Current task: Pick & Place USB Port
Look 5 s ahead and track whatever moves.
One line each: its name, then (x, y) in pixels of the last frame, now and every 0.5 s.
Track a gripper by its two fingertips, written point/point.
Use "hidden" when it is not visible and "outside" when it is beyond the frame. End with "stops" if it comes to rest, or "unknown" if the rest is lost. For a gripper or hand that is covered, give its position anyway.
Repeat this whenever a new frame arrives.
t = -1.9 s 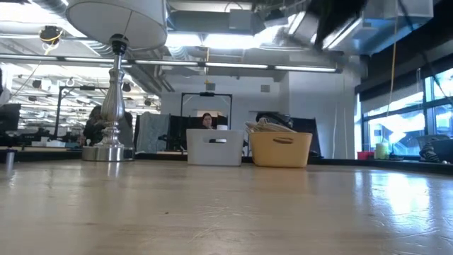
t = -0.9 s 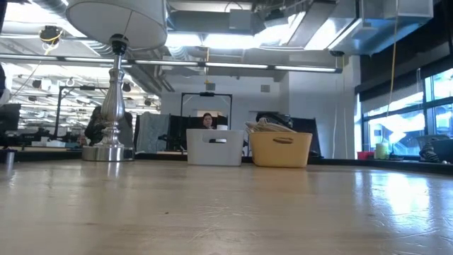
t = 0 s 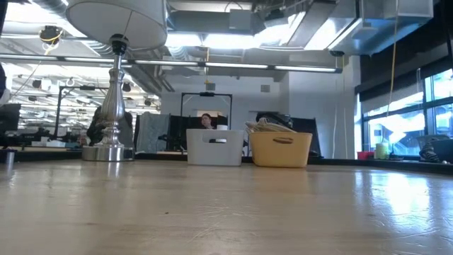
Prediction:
USB adapter in clear plastic bag: hidden hidden hidden (260, 51) (242, 81) (229, 127) (222, 139) hidden hidden hidden hidden
robot's left gripper: outside outside outside (284, 17)/(284, 16) (237, 81)/(237, 81) (229, 128)/(230, 128) (225, 142)/(226, 142) (222, 141)/(230, 141) (264, 81)/(273, 76) outside outside

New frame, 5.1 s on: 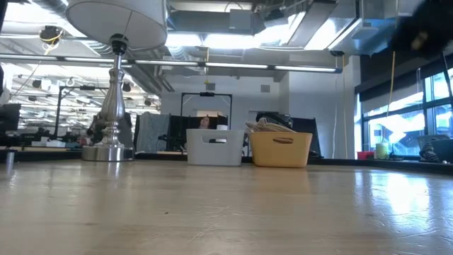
robot's left gripper: outside outside outside outside outside outside outside outside outside outside (271, 27)/(272, 26)
robot's right gripper: outside outside outside (422, 55)/(421, 55) outside outside outside outside outside outside outside

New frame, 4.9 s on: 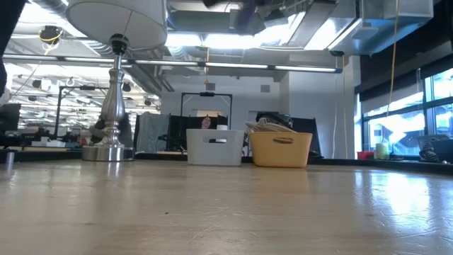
dark packaged USB adapter: (247, 12) (245, 92) (236, 111) (226, 129) (221, 141) hidden hidden hidden hidden hidden hidden
robot's left gripper: (264, 3)/(265, 1) (255, 94)/(256, 94) (238, 109)/(239, 109) (234, 135)/(235, 135) (225, 142)/(226, 142) (220, 146)/(230, 147) (223, 126)/(235, 126) (261, 93)/(273, 87) outside outside outside

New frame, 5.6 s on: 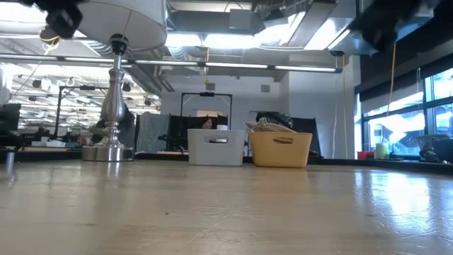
robot's left gripper: outside (83, 70)/(83, 70) (109, 73)/(109, 73) (122, 90)/(122, 90) (122, 115)/(122, 115) (125, 115)/(125, 115) (125, 117)/(124, 117) (125, 107)/(125, 107) (121, 60)/(120, 60) (113, 51)/(113, 51) (113, 51)/(113, 51)
robot's right gripper: (347, 25)/(347, 25) (332, 59)/(332, 59) (317, 57)/(317, 57) (315, 74)/(315, 74) (330, 109)/(330, 109) (330, 112)/(330, 112) (330, 118)/(329, 118) (329, 105)/(328, 105) (342, 47)/(341, 49) (357, 24)/(355, 26) (355, 27)/(354, 30)

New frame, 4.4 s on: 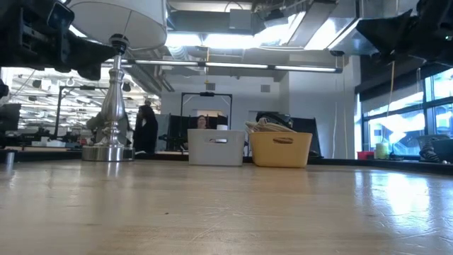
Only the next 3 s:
robot's left gripper: (115, 52)/(114, 52) (113, 51)/(113, 51) (116, 57)/(116, 57) (122, 66)/(122, 66) stops
robot's right gripper: (356, 24)/(355, 26) (355, 27)/(354, 30) (351, 47)/(349, 50) (351, 67)/(349, 69) stops

